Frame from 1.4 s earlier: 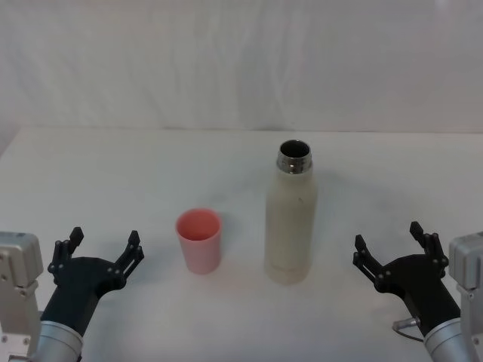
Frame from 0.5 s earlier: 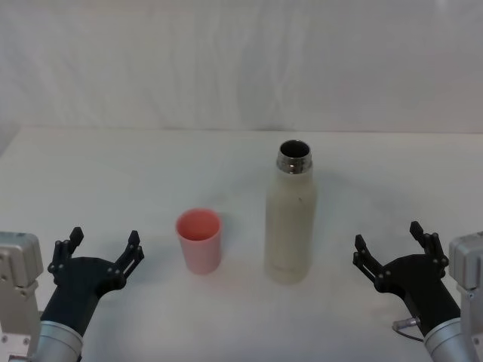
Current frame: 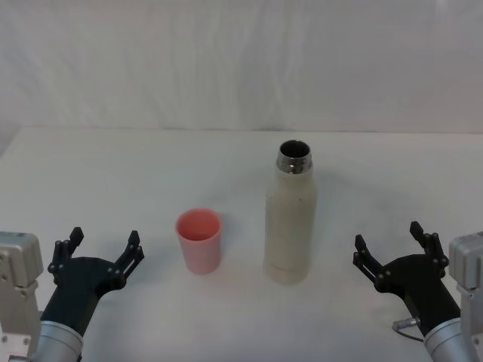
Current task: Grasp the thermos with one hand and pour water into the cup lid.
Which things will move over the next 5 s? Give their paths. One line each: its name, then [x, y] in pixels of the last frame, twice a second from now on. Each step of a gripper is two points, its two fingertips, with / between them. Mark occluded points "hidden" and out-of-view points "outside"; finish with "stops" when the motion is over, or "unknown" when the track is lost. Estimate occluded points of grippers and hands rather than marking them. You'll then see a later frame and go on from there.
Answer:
robot's right gripper: [361, 238]/[414, 228] [364, 234]/[415, 221] [350, 244]/[397, 224] [314, 254]/[357, 232] [299, 249]/[341, 227] [291, 241]/[333, 220] [282, 232]/[324, 212] [276, 228]/[318, 208] [274, 226]/[316, 207] [270, 223]/[312, 204] [268, 220]/[309, 202]

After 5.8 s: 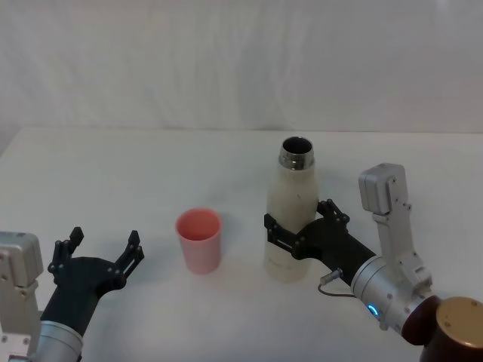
cream thermos bottle: [292, 213] [293, 213] [299, 207] [303, 196] [303, 184] [294, 179] [288, 181] [286, 184] [285, 188] [283, 191] [280, 192]
robot's right gripper: [268, 218]/[308, 202] [268, 219]/[308, 202] [275, 214]/[315, 196] [281, 207]/[323, 183] [280, 199]/[319, 167] [273, 198]/[306, 161] [274, 201]/[300, 160] [277, 206]/[297, 165] [277, 210]/[293, 168] [273, 212]/[287, 170] [270, 213]/[281, 171]

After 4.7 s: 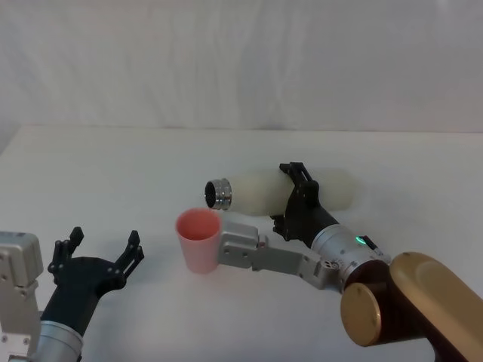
cream thermos bottle: [282, 192] [279, 192] [280, 191] [281, 189] [278, 186] [279, 185] stops
robot's right gripper: [272, 212]/[285, 170] [269, 213]/[280, 171] [272, 213]/[280, 171] [272, 210]/[279, 169] [270, 207]/[275, 166] stops

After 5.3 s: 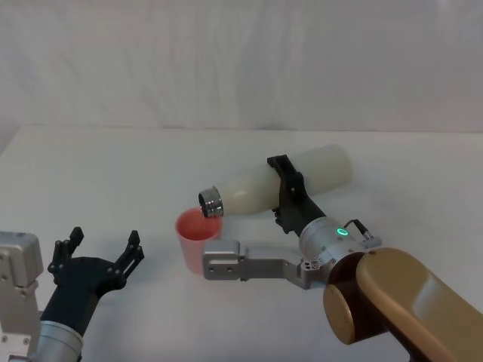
cream thermos bottle: [278, 181] [278, 181] [279, 180] [283, 176] [312, 171] [331, 168] [324, 171] [300, 181] [291, 192] [291, 197] [290, 200]
robot's right gripper: [272, 204]/[273, 163] [272, 204]/[272, 163] [272, 204]/[274, 163] [274, 197]/[284, 155] [296, 189]/[324, 147] [317, 185]/[358, 152] [300, 183]/[344, 160] [272, 193]/[313, 174] [269, 200]/[308, 182] [268, 205]/[306, 187] [268, 207]/[305, 189]

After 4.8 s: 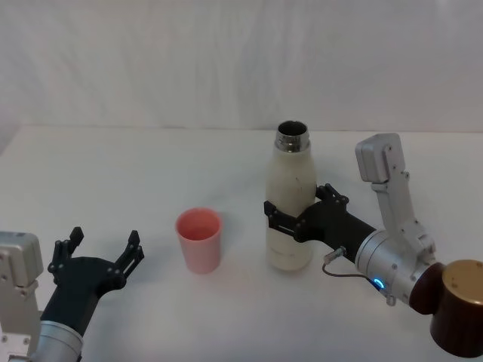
cream thermos bottle: [291, 199] [290, 202] [289, 204] [290, 206] [291, 208] [292, 210] [292, 211] [291, 212] [295, 213] stops
robot's right gripper: [268, 206]/[306, 188] [267, 208]/[305, 191] [267, 211]/[304, 193] [268, 214]/[305, 196] [268, 214]/[306, 196] [267, 214]/[306, 195] [267, 214]/[306, 196] [271, 221]/[310, 202] [289, 229]/[330, 209] [322, 241]/[365, 220] [349, 242]/[394, 226]

